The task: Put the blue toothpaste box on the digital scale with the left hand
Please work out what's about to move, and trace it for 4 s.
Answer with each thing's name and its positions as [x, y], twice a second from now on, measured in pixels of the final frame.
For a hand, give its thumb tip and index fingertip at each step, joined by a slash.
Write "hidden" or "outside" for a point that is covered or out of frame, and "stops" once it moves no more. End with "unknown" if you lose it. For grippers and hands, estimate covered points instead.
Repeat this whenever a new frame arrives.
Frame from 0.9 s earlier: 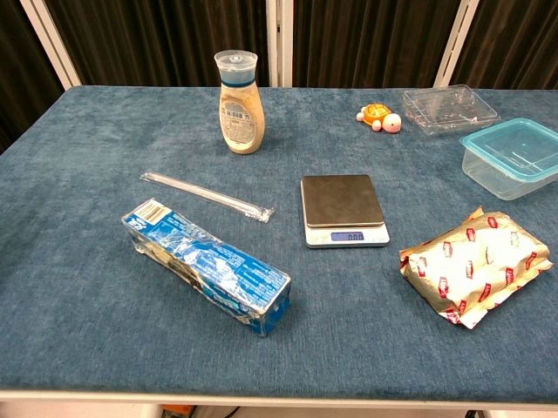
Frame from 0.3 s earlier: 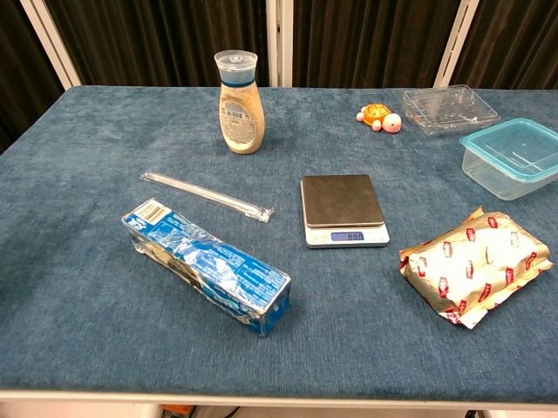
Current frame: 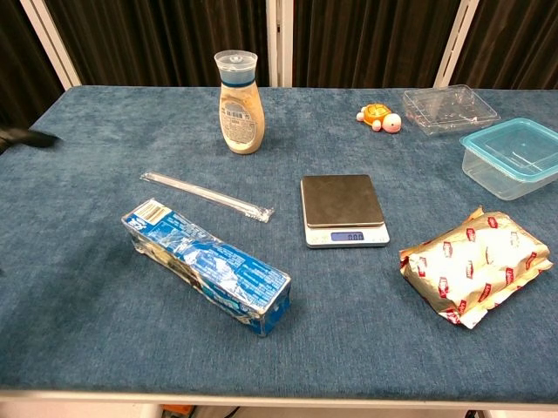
blue toothpaste box: [207, 265] [207, 265] [207, 265] [205, 271] [260, 205] [314, 174] [334, 179] [344, 185] [344, 183]
left robot hand: [2, 272]/[59, 140] [133, 308]/[197, 190] [174, 308]/[242, 211] [186, 286]/[212, 246] [253, 216]/[264, 175] [327, 185]/[324, 151] [337, 186]/[341, 154] [343, 191]/[373, 123] [314, 191]/[358, 113]

